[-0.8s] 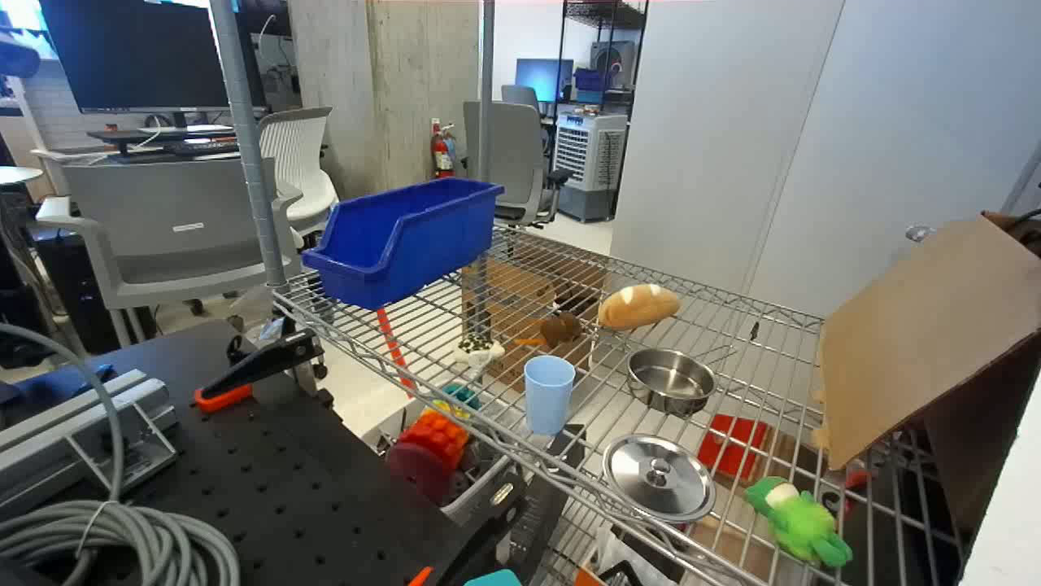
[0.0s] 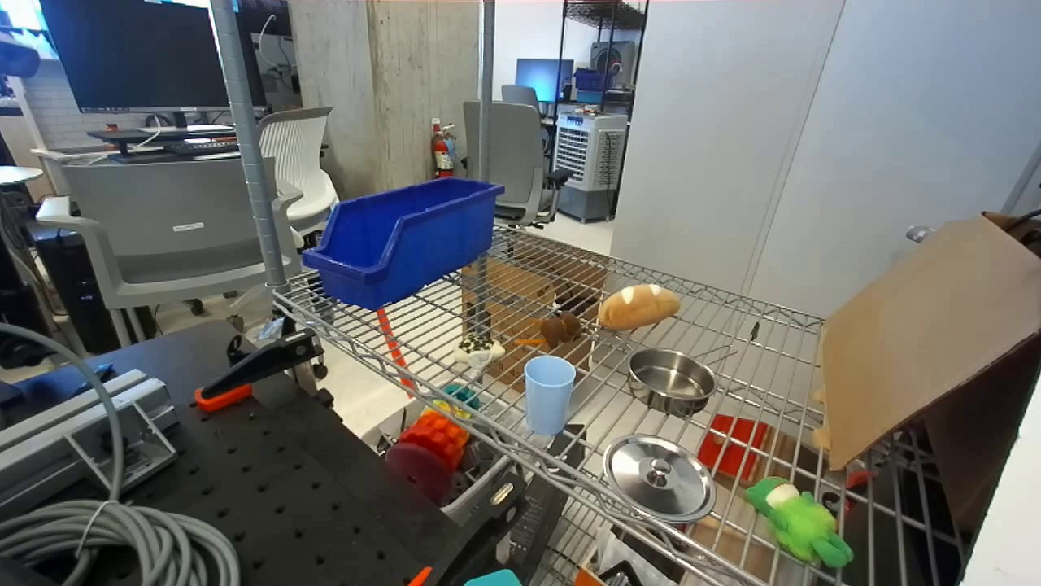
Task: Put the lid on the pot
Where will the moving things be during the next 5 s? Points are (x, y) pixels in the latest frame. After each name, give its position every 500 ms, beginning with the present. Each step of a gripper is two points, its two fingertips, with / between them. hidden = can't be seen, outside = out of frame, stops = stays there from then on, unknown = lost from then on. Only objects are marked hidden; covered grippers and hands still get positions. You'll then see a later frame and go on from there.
round steel pot lid: (659, 477) (659, 477) (659, 477) (659, 477) (659, 477) (659, 477) (660, 477) (664, 477) (673, 452) (685, 371) (677, 348)
gripper: outside outside/(486, 23) (681, 184)/(575, 161) (693, 325)/(613, 269) (720, 428)/(644, 362) (709, 497)/(634, 426) (695, 503)/(634, 444) (671, 489)/(650, 469) (677, 466)/(661, 452) (694, 364)/(678, 354) (682, 343)/(668, 334)

